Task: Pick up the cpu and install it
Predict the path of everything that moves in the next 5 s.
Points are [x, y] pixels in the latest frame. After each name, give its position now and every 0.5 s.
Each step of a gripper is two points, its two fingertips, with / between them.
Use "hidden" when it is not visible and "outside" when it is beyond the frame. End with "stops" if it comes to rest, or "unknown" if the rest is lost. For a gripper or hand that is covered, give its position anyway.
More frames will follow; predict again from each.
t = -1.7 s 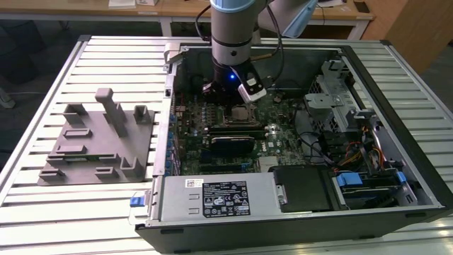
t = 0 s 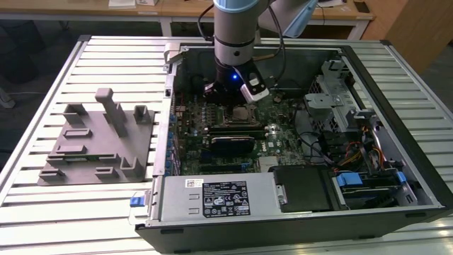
gripper: [230, 113]/[230, 113] [231, 112]/[230, 112] [231, 110]/[231, 110] [231, 107]/[231, 107] [231, 107]/[231, 107] [235, 107]/[235, 107] [242, 107]/[242, 107] [243, 105]/[243, 105] [244, 102]/[243, 102] stops

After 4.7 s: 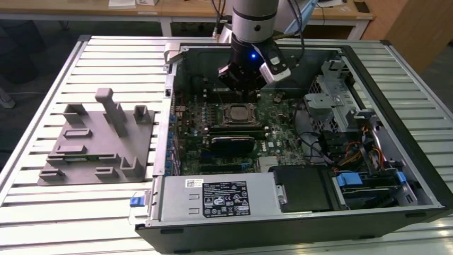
gripper: [244, 100]/[244, 100] [244, 100]/[244, 100] [244, 100]/[244, 100] [242, 100]/[242, 100] [238, 100]/[238, 100] [231, 100]/[231, 100] [226, 100]/[225, 100] [219, 100]/[219, 100] [215, 100]/[215, 100] [214, 97]/[213, 97] [212, 94]/[211, 94]

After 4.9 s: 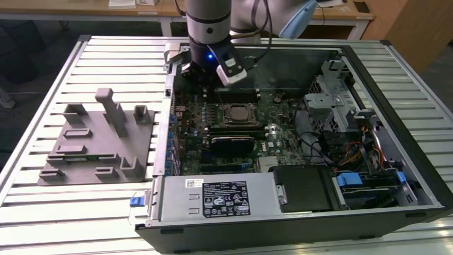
metal CPU socket lever: [219, 96] [219, 96] [219, 96] [220, 96] [224, 97] [228, 97] [231, 98] [235, 98] stops
gripper: [212, 95]/[212, 95] [210, 91]/[210, 91] [210, 88]/[210, 88] [210, 87]/[210, 87] [213, 87]/[212, 87] [219, 87]/[218, 87] [225, 87]/[225, 87] [229, 87]/[228, 87] [229, 88]/[229, 88] [231, 91]/[231, 91] [234, 92]/[234, 92]

